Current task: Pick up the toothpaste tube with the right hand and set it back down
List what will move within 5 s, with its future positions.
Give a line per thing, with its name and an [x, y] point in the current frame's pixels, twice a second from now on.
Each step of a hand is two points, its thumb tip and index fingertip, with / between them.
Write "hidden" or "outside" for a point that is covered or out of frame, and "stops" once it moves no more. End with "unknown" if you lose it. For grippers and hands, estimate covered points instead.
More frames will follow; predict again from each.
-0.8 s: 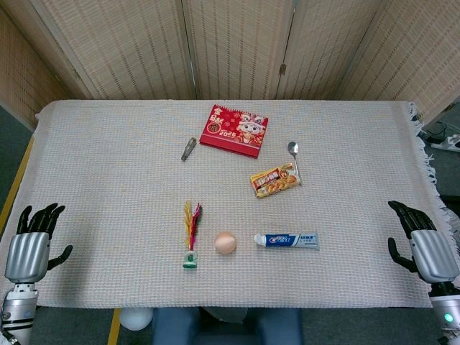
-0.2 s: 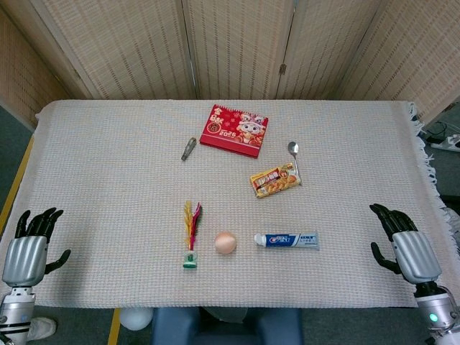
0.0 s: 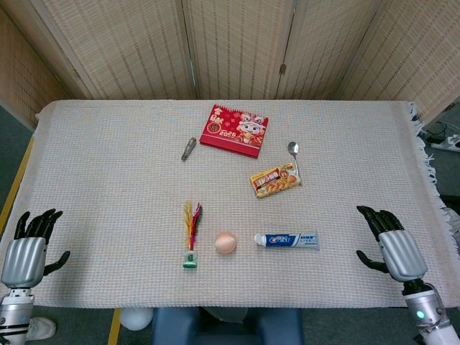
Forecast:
blue and white toothpaste tube: [287, 240] [287, 240] [287, 240] [286, 239] [284, 235] [267, 216] [250, 207] [244, 206] [242, 204] [242, 204] [245, 210]
left robot hand: [68, 252]/[62, 212] [69, 257]/[63, 216] [68, 257]/[62, 217] [65, 259]/[60, 219] [77, 253]/[73, 212] [128, 223]/[138, 193] [171, 220]/[192, 202] [188, 222]/[209, 205] [186, 222]/[206, 205] [181, 220]/[201, 200] [168, 222]/[172, 175]
right robot hand: [358, 251]/[357, 207] [308, 253]/[298, 225] [292, 251]/[282, 229] [286, 247]/[277, 231] [282, 241]/[275, 229] [270, 222]/[260, 208] [253, 213]/[241, 198] [245, 213]/[234, 197] [242, 210]/[232, 195] [243, 209]/[233, 196] [245, 217]/[237, 203]

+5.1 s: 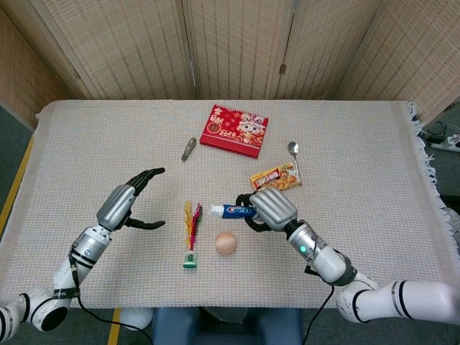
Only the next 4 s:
blue and white toothpaste tube: [245, 212] [226, 224] [203, 229] [195, 226] [193, 227] [211, 224] [249, 225] [255, 226] [254, 226]
left robot hand: [165, 222]/[165, 170] [169, 219]/[170, 168] [183, 219]/[188, 173] [195, 226]/[201, 178] [201, 226]/[207, 177] [180, 217]/[184, 171] [158, 212]/[156, 171] [128, 214]/[116, 169] [86, 229]/[74, 182]
right robot hand: [246, 218]/[238, 204] [229, 230]/[221, 216] [204, 235]/[196, 220] [194, 233]/[187, 217] [190, 235]/[183, 216] [210, 229]/[203, 214] [251, 228]/[236, 205] [292, 205]/[275, 185] [357, 216]/[341, 195]

